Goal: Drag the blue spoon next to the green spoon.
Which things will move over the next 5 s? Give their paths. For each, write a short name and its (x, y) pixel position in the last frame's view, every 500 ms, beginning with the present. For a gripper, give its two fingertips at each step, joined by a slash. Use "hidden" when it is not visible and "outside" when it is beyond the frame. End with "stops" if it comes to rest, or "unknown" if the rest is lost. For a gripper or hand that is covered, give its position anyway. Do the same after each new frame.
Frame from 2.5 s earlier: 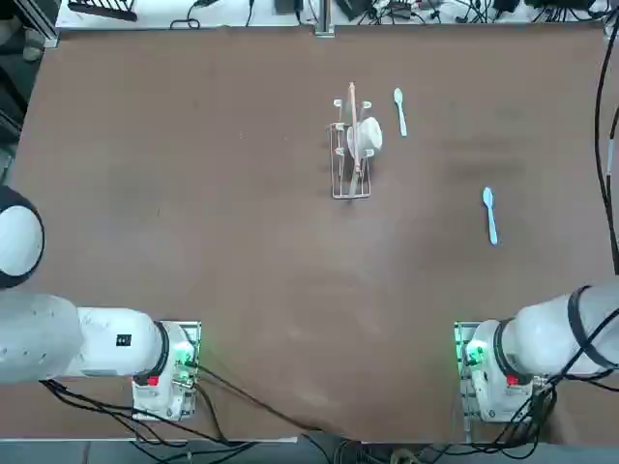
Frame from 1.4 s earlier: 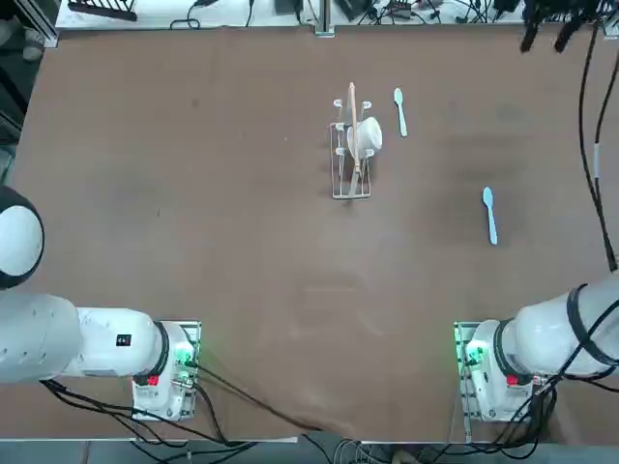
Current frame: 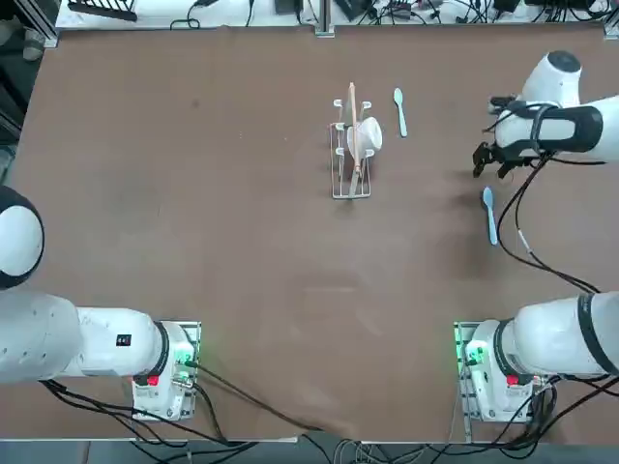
right gripper: (476, 176)/(501, 177) (475, 190)/(500, 191) (474, 201)/(499, 203) (483, 208)/(507, 210) (484, 210)/(508, 212) (482, 211)/(506, 212) (481, 211)/(504, 213) (480, 212)/(502, 213) (478, 212)/(498, 213) stops

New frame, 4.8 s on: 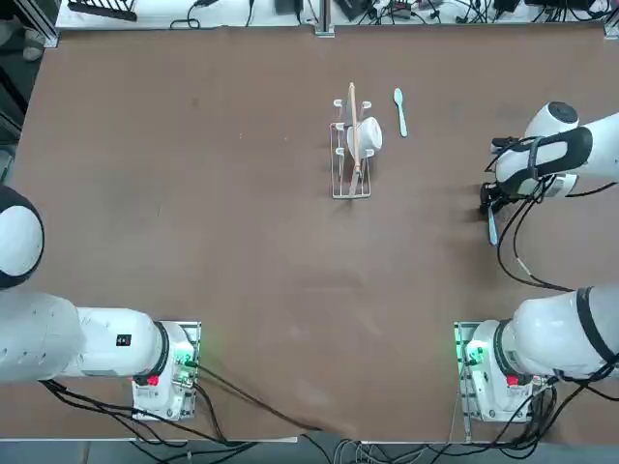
blue spoon: (490, 216) (490, 216) (489, 215) (488, 215) (490, 212) (495, 198) (495, 170) (492, 138) (481, 102) (457, 83) (447, 86)
right gripper: (483, 214)/(494, 213) (484, 214)/(493, 213) (484, 213)/(492, 212) (485, 213)/(491, 212) (486, 210)/(493, 209) (489, 195)/(497, 194) (490, 166)/(498, 165) (486, 133)/(494, 131) (475, 96)/(484, 94) (452, 77)/(459, 76) (443, 80)/(451, 79)

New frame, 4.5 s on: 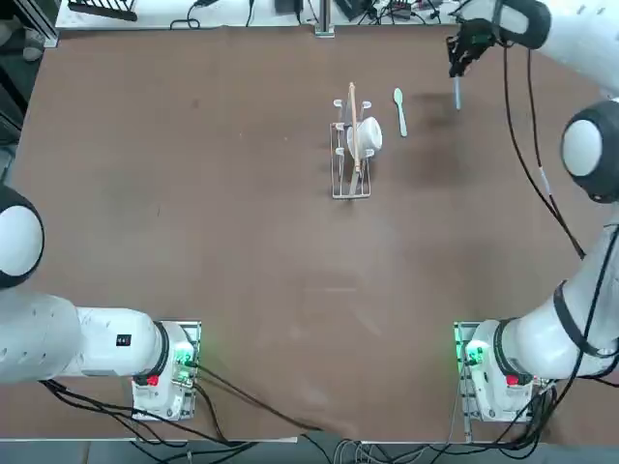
blue spoon: (457, 83) (447, 86) (439, 90) (435, 99) (436, 102) (433, 106) (430, 110) (428, 111) (425, 111) stops
right gripper: (452, 77)/(459, 76) (443, 80)/(451, 79) (435, 83)/(443, 82) (432, 91)/(439, 90) (432, 96)/(439, 95) (430, 101)/(437, 100) (427, 105)/(434, 104) (424, 107)/(431, 106) (422, 108)/(429, 108) (420, 108)/(429, 108) (417, 106)/(430, 105)

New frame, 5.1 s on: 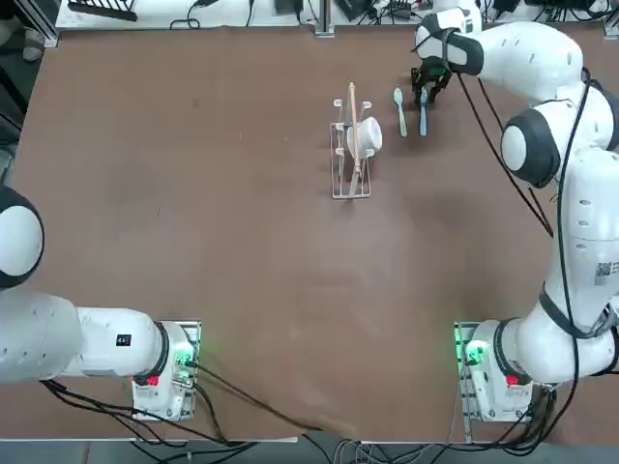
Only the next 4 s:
right gripper: (417, 104)/(431, 103) (417, 78)/(439, 77) (438, 37)/(464, 36) outside outside outside outside outside outside

